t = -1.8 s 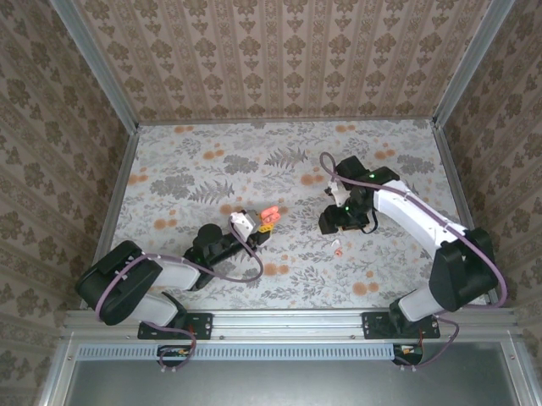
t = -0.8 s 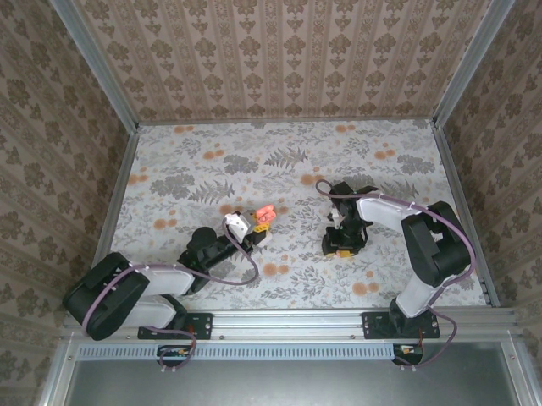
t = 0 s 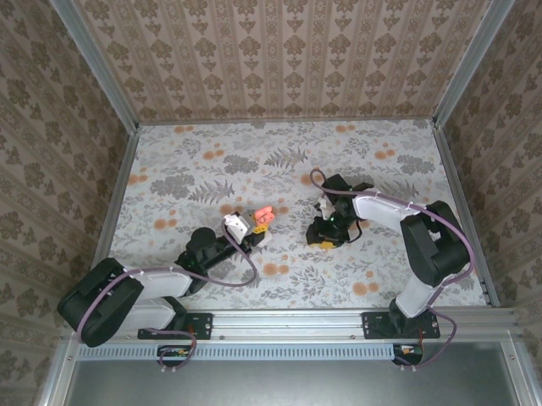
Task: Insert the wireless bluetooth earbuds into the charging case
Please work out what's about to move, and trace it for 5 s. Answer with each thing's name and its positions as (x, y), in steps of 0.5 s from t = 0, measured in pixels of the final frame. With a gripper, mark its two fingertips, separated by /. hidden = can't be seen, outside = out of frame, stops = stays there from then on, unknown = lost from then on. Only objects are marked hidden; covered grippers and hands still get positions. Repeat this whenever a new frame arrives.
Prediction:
robot's right gripper: (310, 245)/(321, 247) (323, 239)/(335, 238) (319, 245)/(330, 242) (319, 247)/(330, 244) (321, 249)/(329, 246) (321, 248)/(328, 246) (320, 248)/(328, 246) (318, 245)/(325, 243) (313, 239)/(320, 237) (308, 230)/(315, 230) (303, 220)/(310, 220)

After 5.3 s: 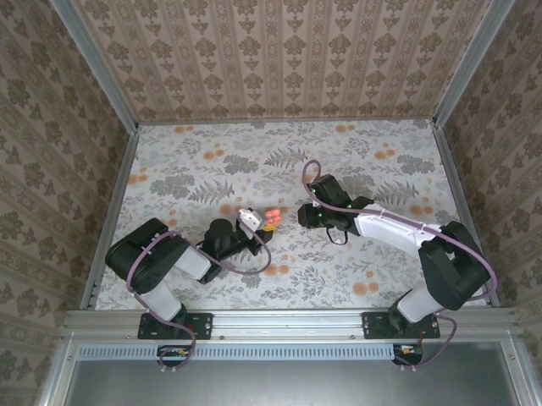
orange charging case: (273, 217) (274, 217) (274, 215) (274, 214) (274, 213) (274, 211) (274, 209) (275, 209) (273, 206) stops
robot's left gripper: (271, 222)/(274, 226) (272, 221)/(276, 225) (274, 219)/(277, 223) (274, 219)/(277, 222) (274, 218)/(277, 222) (276, 216)/(279, 220) (276, 214)/(279, 218) (276, 214)/(279, 218) (274, 211)/(277, 215) stops
robot's right gripper: (301, 217)/(308, 216) (293, 211)/(300, 210) (285, 211)/(292, 209) (282, 211)/(288, 210) (282, 213)/(288, 211) (281, 206)/(288, 204) (280, 207)/(287, 205) (279, 208)/(286, 206) (276, 206)/(286, 201) (284, 199)/(293, 195) (289, 197)/(295, 194)

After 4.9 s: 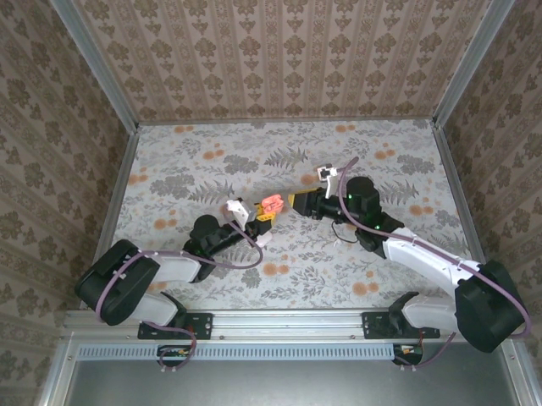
orange charging case: (272, 204) (270, 204) (268, 206) (264, 207) (262, 209) stops
orange earbud: hidden (282, 201) (278, 203) (274, 203) (271, 203) (268, 203) (266, 203) stops
robot's left gripper: (271, 209)/(274, 213) (270, 209)/(273, 213) (268, 210)/(271, 215) (263, 211)/(266, 215) (261, 214)/(265, 218) stops
robot's right gripper: (289, 196)/(296, 194) (285, 201)/(289, 200) (280, 202)/(285, 201) (276, 203)/(280, 201) (273, 202)/(277, 201) (270, 202)/(274, 201) (268, 202)/(271, 200) (266, 204)/(269, 202) stops

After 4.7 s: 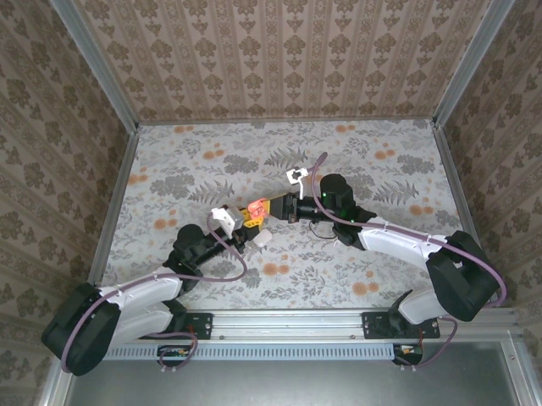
robot's right gripper: (263, 205)/(265, 204) (265, 202)/(267, 200) (271, 202)/(273, 200) (272, 200)/(274, 196) (269, 199)/(271, 195) (268, 201)/(270, 198) (267, 204)/(269, 200) (267, 204)/(268, 200) (267, 205)/(269, 201) (266, 208)/(268, 203) (266, 211)/(268, 204)

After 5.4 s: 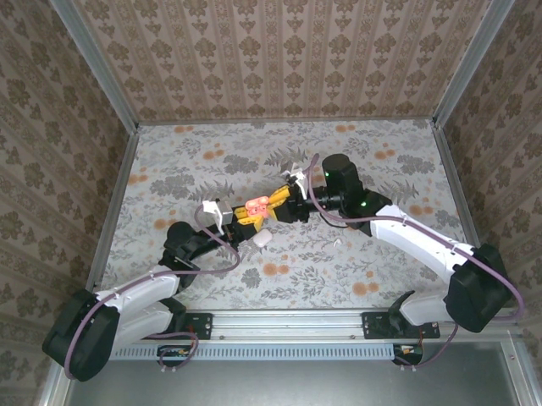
orange charging case: (257, 208) (260, 211) (270, 219) (276, 223) stops
orange earbud: (263, 211) (266, 213) (276, 222) (281, 226) (281, 227) (282, 227) (281, 227) (281, 226) (282, 228) hidden hidden
robot's left gripper: (259, 212)/(261, 216) (261, 215)/(263, 219) (270, 222)/(272, 228) (276, 226)/(277, 232) stops
robot's right gripper: (267, 209)/(270, 201) (280, 202)/(286, 188) (291, 221)/(296, 197) (290, 226)/(293, 204) (286, 226)/(290, 204) (287, 230)/(290, 208) (287, 228)/(289, 204) (282, 231)/(281, 209) (284, 236)/(280, 218) (290, 240)/(287, 221) (287, 238)/(286, 219)

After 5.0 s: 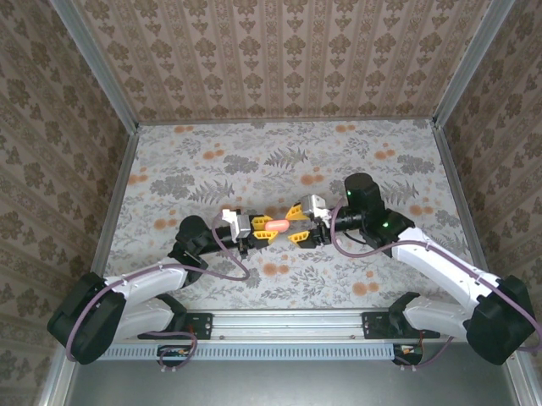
orange charging case: (277, 226) (276, 226) (278, 223) (287, 211) (300, 196) (305, 194) (308, 196) (310, 196) (311, 195) (313, 194) hidden
robot's left gripper: (276, 225)/(277, 231) (276, 226)/(278, 232) (273, 215)/(278, 237) (248, 203)/(267, 224) (218, 205)/(245, 216) (212, 208)/(238, 216) (215, 207)/(241, 217) (217, 204)/(243, 214) (218, 202)/(244, 212) (211, 198)/(237, 202) (198, 220)/(222, 213)
robot's right gripper: (287, 237)/(286, 219) (283, 231)/(282, 224) (285, 232)/(284, 227) (294, 209)/(296, 206) (306, 193)/(308, 192) (310, 193)/(312, 192) (312, 196)/(315, 196) (315, 195)/(319, 196) (314, 193)/(321, 194) (318, 185)/(326, 184) (285, 207)/(297, 200)

